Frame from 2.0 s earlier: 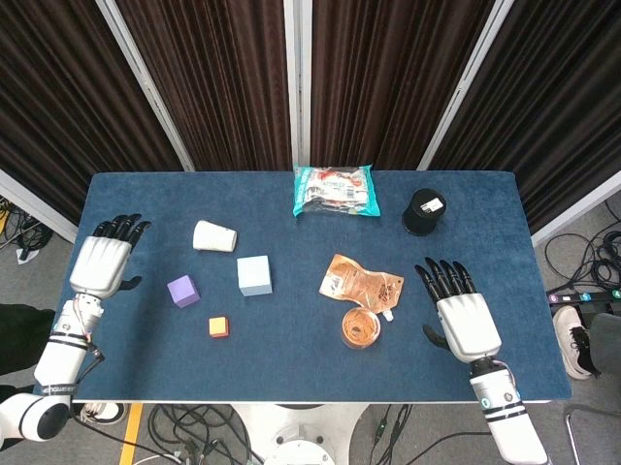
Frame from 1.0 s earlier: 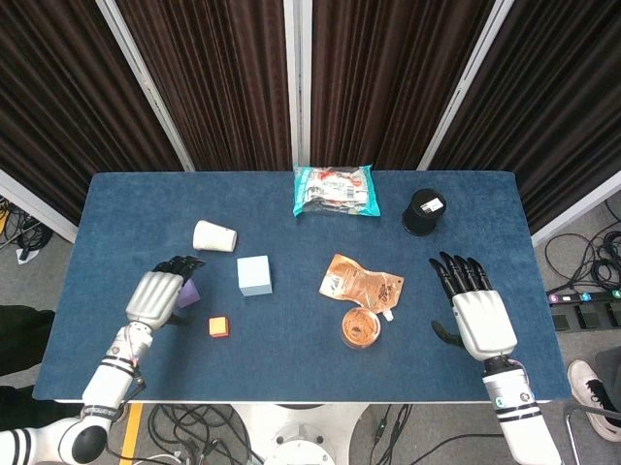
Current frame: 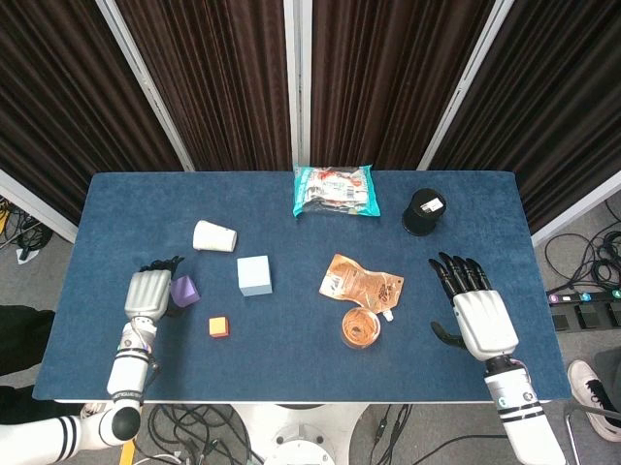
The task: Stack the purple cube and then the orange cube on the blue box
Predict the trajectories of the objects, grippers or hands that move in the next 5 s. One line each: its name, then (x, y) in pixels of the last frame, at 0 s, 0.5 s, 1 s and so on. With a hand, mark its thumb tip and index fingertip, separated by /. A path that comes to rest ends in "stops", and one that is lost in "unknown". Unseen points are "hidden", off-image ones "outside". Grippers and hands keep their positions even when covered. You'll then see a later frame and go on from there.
purple cube: (183, 292) (185, 291) (187, 288) (186, 264) (225, 265) (244, 268) (249, 269) (250, 267) stops
left robot hand: (180, 313)/(184, 258) (176, 307)/(188, 261) (182, 301)/(190, 260) (190, 278)/(192, 234) (227, 279)/(241, 238) (246, 281)/(263, 242) (251, 282)/(268, 243) (253, 279)/(269, 241) (255, 279)/(270, 240) (255, 281)/(270, 243) (244, 280)/(264, 229)

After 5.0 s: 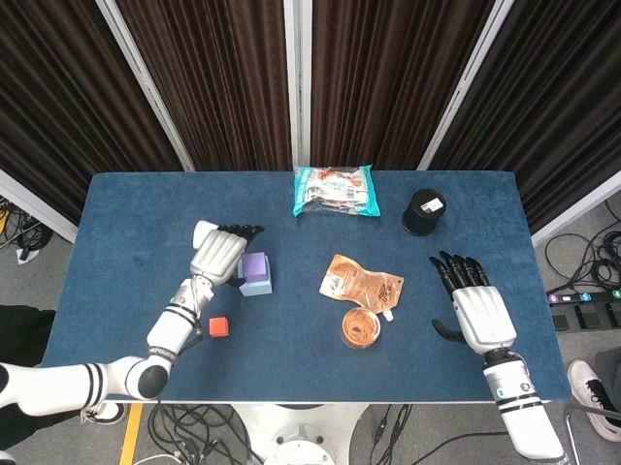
orange cube: (218, 326) (218, 326) (218, 326) (218, 326) (218, 326) (219, 327) (206, 318) (162, 264) (201, 247) (234, 254) (248, 259)
left robot hand: (244, 280)/(264, 229) (196, 308)/(207, 260) (195, 333)/(207, 284) (215, 342)/(227, 294) (220, 342)/(229, 298) (222, 341)/(231, 299) (212, 327)/(216, 290) (173, 271)/(173, 232) (212, 256)/(216, 215) (243, 264)/(251, 225) (257, 268)/(267, 232)

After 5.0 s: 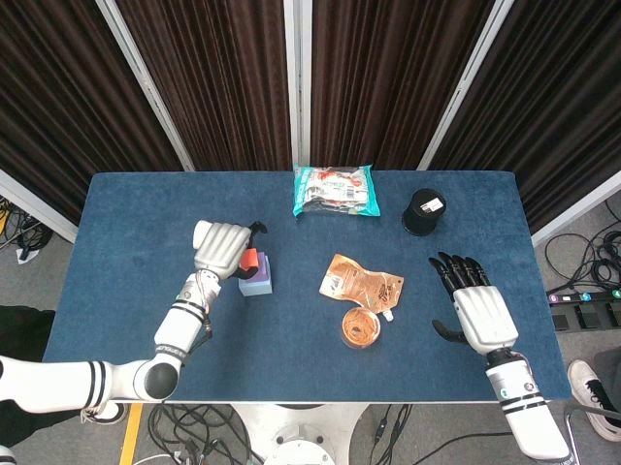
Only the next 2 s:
left robot hand: (257, 268)/(267, 232) (261, 268)/(271, 232) (263, 271)/(273, 236) (255, 275)/(270, 222) (170, 266)/(175, 210)

